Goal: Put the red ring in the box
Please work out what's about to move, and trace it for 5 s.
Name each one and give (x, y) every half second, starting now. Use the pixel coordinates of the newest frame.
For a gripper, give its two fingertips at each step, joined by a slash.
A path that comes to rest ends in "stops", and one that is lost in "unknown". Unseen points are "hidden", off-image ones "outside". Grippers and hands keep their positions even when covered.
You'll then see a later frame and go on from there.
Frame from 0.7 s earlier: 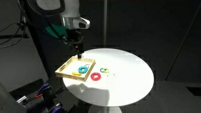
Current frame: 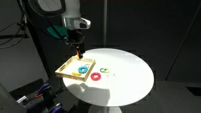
red ring: (96, 77) (96, 77) (96, 77) (96, 77) (96, 77) (96, 77) (96, 77) (98, 77) (97, 70) (94, 61) (89, 60)
black robot gripper: (77, 56)/(81, 59) (83, 57)/(90, 61) (89, 61)/(97, 66) (93, 68)/(101, 73) (95, 72)/(103, 77) (95, 75)/(103, 80) (96, 77)/(102, 81) (99, 77)/(103, 79) (98, 71)/(101, 73) (96, 62)/(98, 63) (90, 56)/(94, 58)

